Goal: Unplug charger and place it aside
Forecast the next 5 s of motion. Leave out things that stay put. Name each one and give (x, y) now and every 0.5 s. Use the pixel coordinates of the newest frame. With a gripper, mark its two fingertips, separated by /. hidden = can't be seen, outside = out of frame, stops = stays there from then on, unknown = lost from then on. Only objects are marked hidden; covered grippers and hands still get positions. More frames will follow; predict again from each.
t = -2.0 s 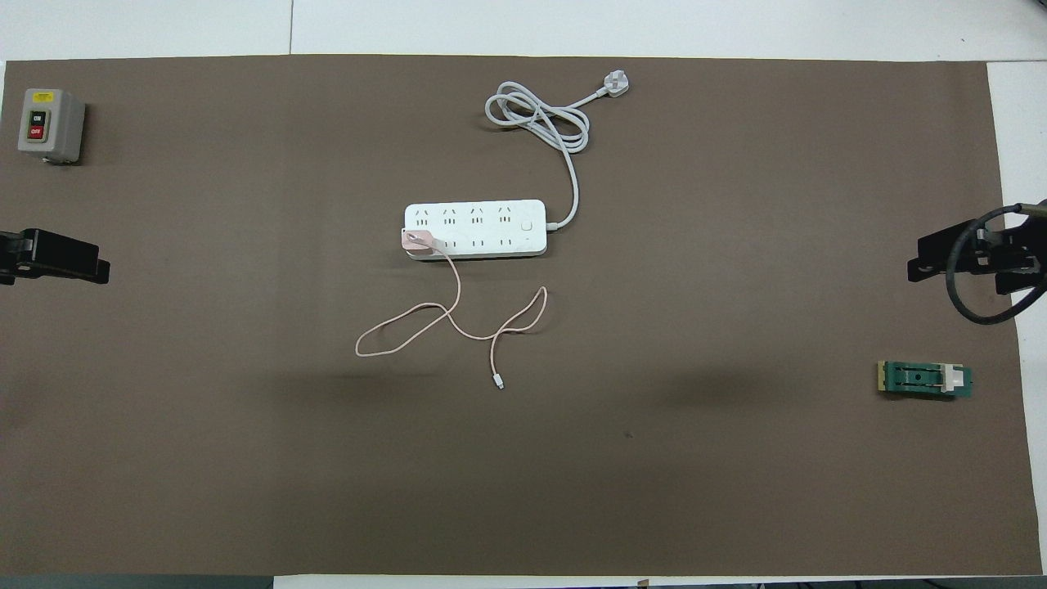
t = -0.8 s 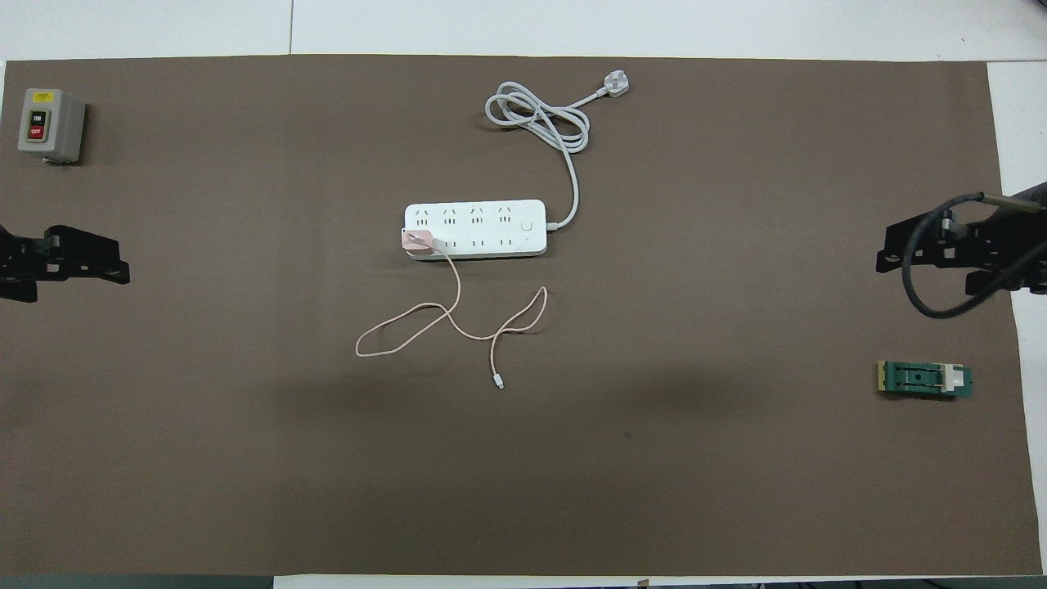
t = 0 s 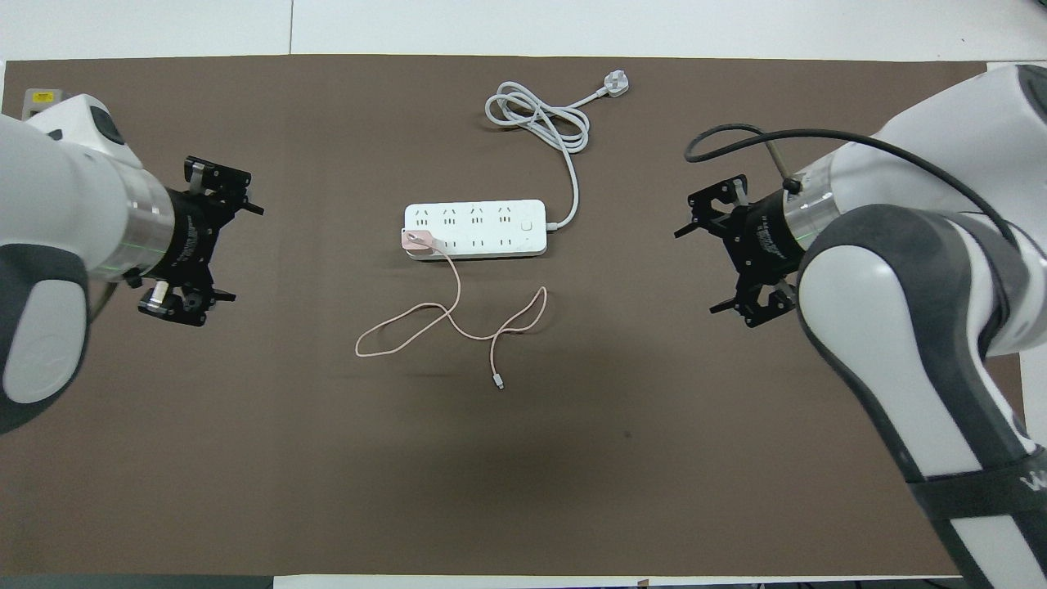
robot's left gripper: (255, 212)/(231, 291) (326, 210)/(329, 280) (374, 204)/(379, 270) (405, 204)/(414, 262) (402, 214)/(411, 271) (413, 217)/(422, 273) (421, 226)/(429, 282) (418, 226)/(423, 281) (422, 217)/(424, 272) (420, 218)/(422, 273) (422, 228)/(423, 264)
robot's right gripper: (711, 304)/(678, 236) (636, 270)/(626, 201) (574, 261)/(575, 198) (547, 268)/(547, 208) (534, 267)/(527, 209) (533, 274)/(523, 219) (533, 263)/(522, 208) (529, 254)/(519, 200) stops

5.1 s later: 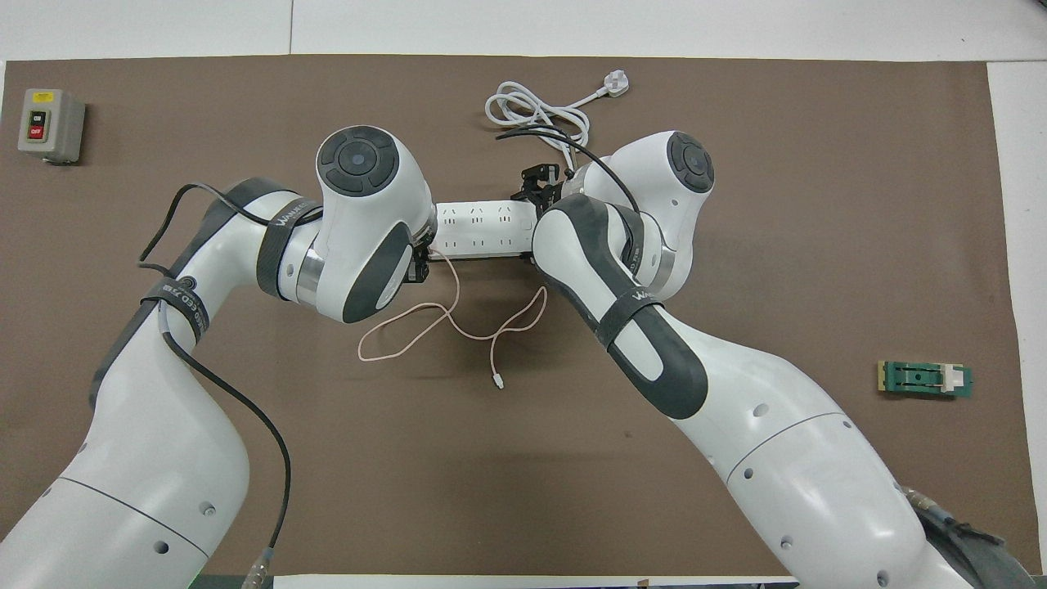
pink charger with cable: hidden hidden hidden hidden (408, 242) (401, 239) (371, 226) (304, 216) (244, 224) (212, 266) (211, 353)
robot's left gripper: (423, 232)/(423, 256) (423, 233)/(423, 252) (423, 233)/(423, 252) (418, 230)/(418, 250) (407, 230)/(406, 251) (404, 229)/(398, 249) (385, 219)/(371, 236) (329, 219)/(309, 229) (274, 216)/(251, 221) (230, 278)/(208, 279) (223, 366)/(204, 364)
robot's right gripper: (525, 252)/(516, 200) (525, 252)/(517, 201) (525, 252)/(517, 201) (525, 252)/(517, 200) (525, 252)/(517, 200) (525, 254)/(516, 201) (525, 254)/(516, 200) (526, 254)/(516, 200) (535, 245)/(525, 189) (598, 241)/(579, 181) (786, 252)/(733, 203)

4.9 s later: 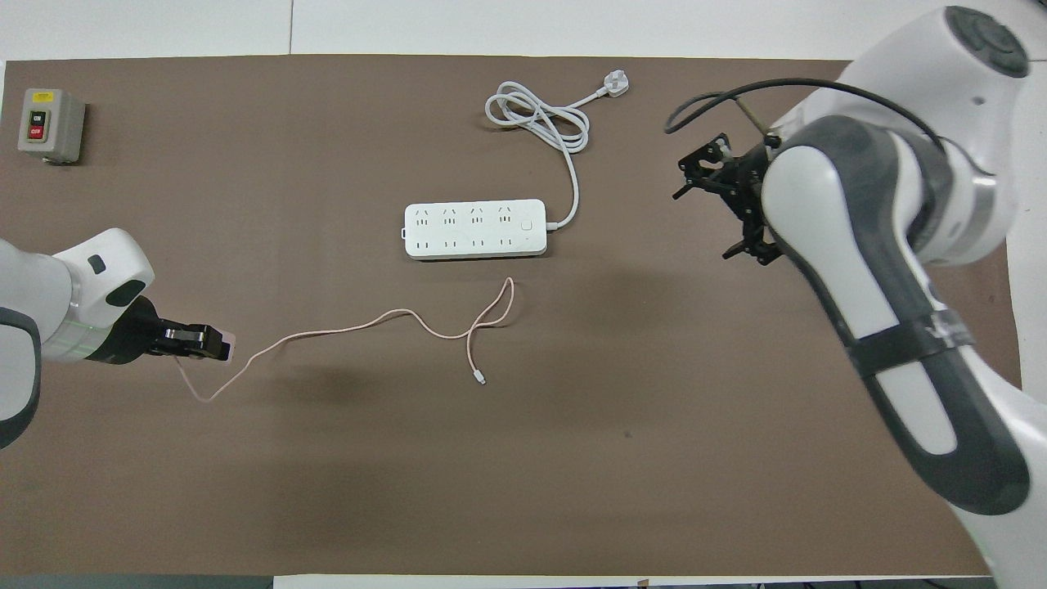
pink charger with cable: (214, 344) (204, 380) (200, 361) (204, 360) (205, 359) (198, 368) (186, 381) stops
robot's left gripper: (222, 349)/(202, 348) (211, 391)/(193, 388) (209, 368)/(191, 366) (211, 365)/(193, 364) (215, 364)/(197, 363) (215, 365)/(180, 364) (210, 363)/(157, 362) (191, 342)/(135, 344) (147, 320)/(82, 328) (102, 312)/(23, 325) (88, 292)/(6, 305)
robot's right gripper: (722, 250)/(678, 196) (888, 251)/(813, 223) (949, 248)/(868, 238) (964, 258)/(883, 247) (984, 271)/(902, 260) (983, 297)/(901, 285) (981, 274)/(900, 265) (1009, 273)/(925, 268) (1023, 273)/(938, 268) (1036, 274)/(951, 267) (1035, 274)/(950, 267)

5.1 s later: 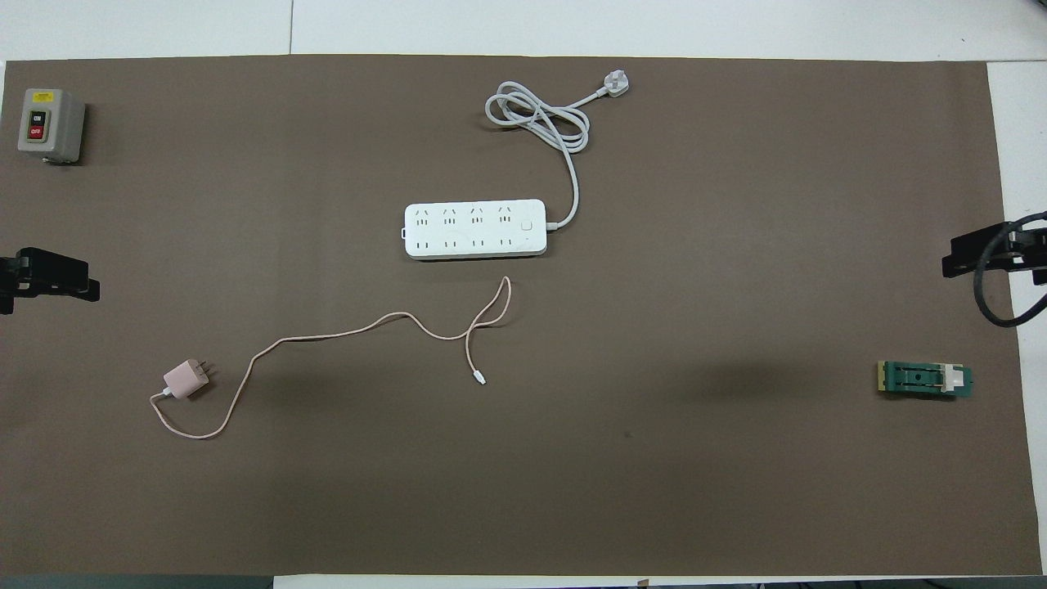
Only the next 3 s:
robot's left gripper: (89, 291)/(7, 304) (95, 288)/(13, 299) (98, 274)/(16, 285) (99, 259)/(17, 269) (110, 255)/(28, 263) (113, 255)/(31, 263) (123, 276)/(41, 284)

